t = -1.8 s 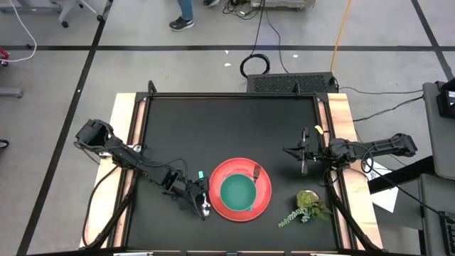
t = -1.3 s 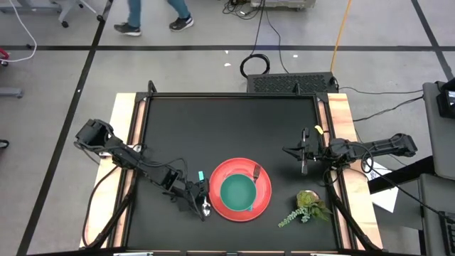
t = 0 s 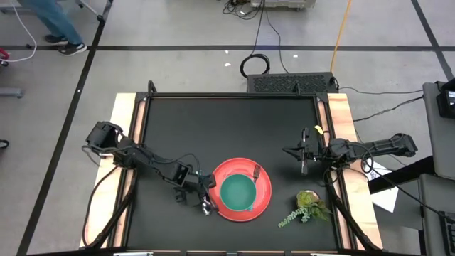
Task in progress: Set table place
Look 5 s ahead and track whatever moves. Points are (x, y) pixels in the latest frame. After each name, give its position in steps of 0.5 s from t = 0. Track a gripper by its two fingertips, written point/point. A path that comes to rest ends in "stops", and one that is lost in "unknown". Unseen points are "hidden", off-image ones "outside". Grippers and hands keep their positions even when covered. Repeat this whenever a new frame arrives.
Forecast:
spoon with teal handle: (202, 193) (202, 194) (203, 196) (209, 183) (214, 172) (220, 166) (227, 164) (231, 169) (235, 169) (237, 169) (237, 173)
left gripper: (201, 196)/(205, 194) (201, 197)/(204, 195) (202, 198)/(205, 196) (213, 187)/(215, 185) (220, 178)/(223, 176) (226, 175)/(229, 172) (232, 176)/(235, 173) (232, 179)/(236, 177) (235, 180)/(239, 178) (237, 181)/(241, 179) (237, 184)/(240, 182)

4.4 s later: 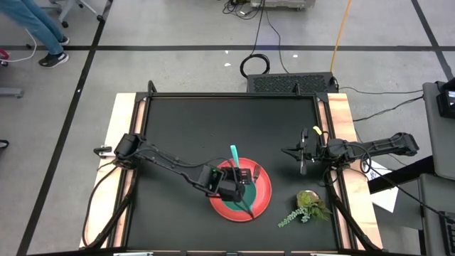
spoon with teal handle: (237, 169) (237, 172) (236, 177) (236, 180) (235, 180) stops
left gripper: (237, 180)/(241, 178) (237, 183)/(240, 182) (236, 187)/(239, 186) (235, 190)/(239, 189) stops

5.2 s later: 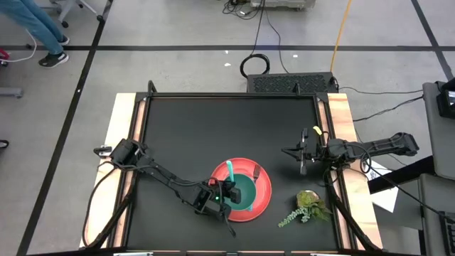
left gripper: (234, 193)/(237, 191) (232, 197)/(241, 191) (231, 199)/(242, 190) (229, 199)/(239, 191) (228, 198)/(236, 193) (226, 197)/(233, 195) (236, 193)/(239, 192) (232, 177)/(233, 175) (212, 144)/(212, 142) (195, 134)/(195, 132) (193, 148)/(193, 146)

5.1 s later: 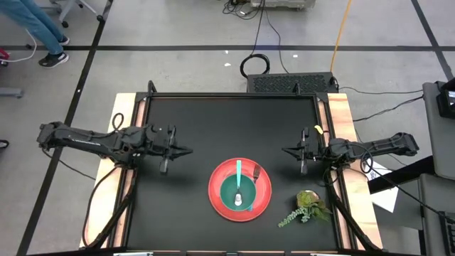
left gripper: (193, 152)/(193, 150) (183, 146)/(183, 144) (176, 150)/(176, 147) (175, 155)/(175, 153) stops

